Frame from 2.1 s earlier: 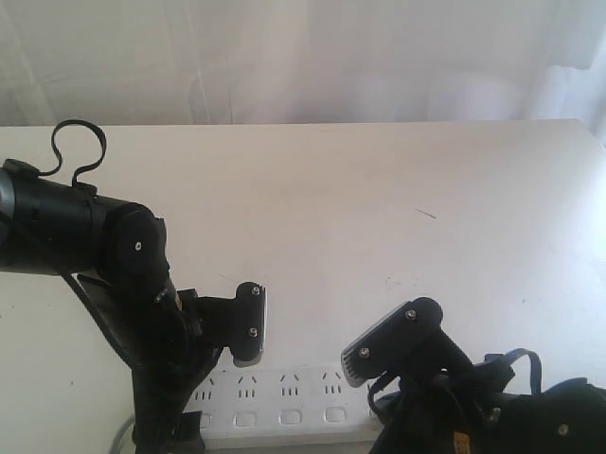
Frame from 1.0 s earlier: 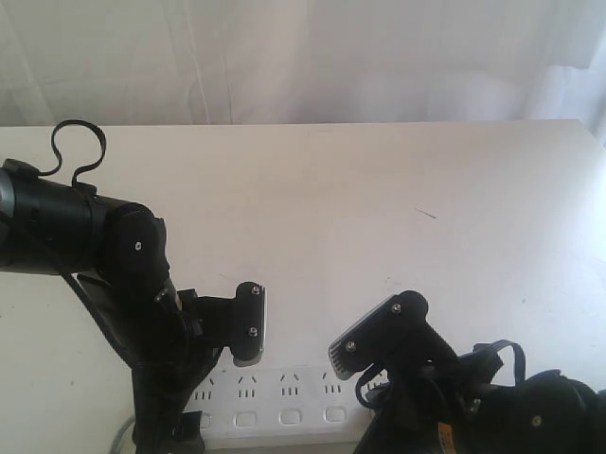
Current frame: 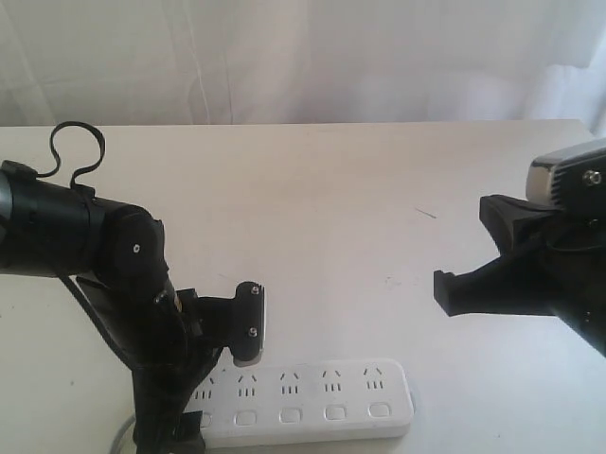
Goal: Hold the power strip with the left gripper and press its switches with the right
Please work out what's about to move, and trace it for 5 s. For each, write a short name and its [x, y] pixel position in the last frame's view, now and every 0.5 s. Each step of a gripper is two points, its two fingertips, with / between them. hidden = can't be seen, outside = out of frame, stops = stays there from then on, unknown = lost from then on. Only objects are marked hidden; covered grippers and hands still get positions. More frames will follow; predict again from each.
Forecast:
robot's left gripper: [241, 304]/[243, 378] [240, 305]/[237, 381] [239, 304]/[236, 379] [228, 300]/[227, 390] [205, 239]/[212, 335] [132, 179]/[147, 239] [6, 123]/[9, 128] outside outside outside outside
robot's right gripper: [474, 210]/[474, 209] [348, 326]/[348, 325] [372, 338]/[372, 338] [377, 329]/[378, 329] [377, 329]/[378, 329] [451, 252]/[451, 252] [504, 218]/[504, 218] [502, 219]/[502, 219] outside outside outside

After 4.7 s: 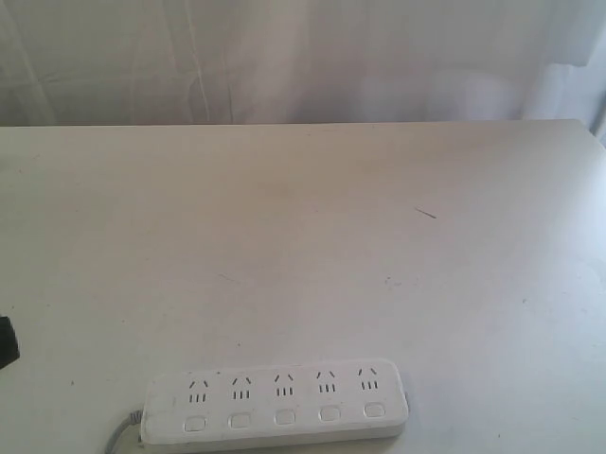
robot's right gripper: outside [560, 290]/[561, 289] [593, 319]/[593, 319] outside outside [588, 306]/[588, 306] [577, 318]/[577, 318] [570, 323]/[570, 323] [569, 324]/[569, 324] [565, 327]/[566, 326] [565, 327]/[565, 327]

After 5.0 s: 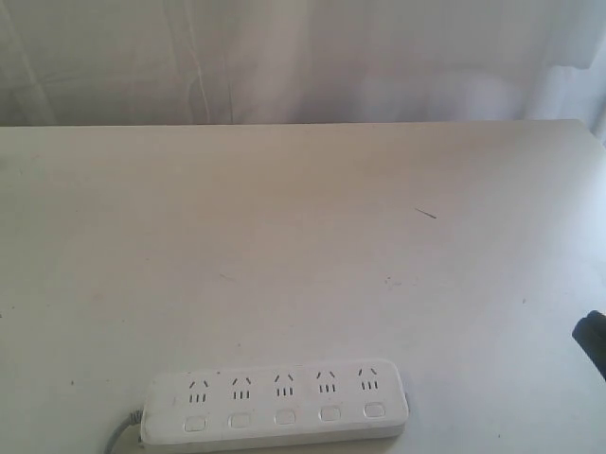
robot's right gripper: [565, 327]/[565, 327] [565, 327]/[565, 327] [565, 327]/[565, 327] [564, 327]/[564, 327] [564, 327]/[564, 327] [564, 327]/[564, 327] [564, 327]/[564, 327] outside outside outside outside

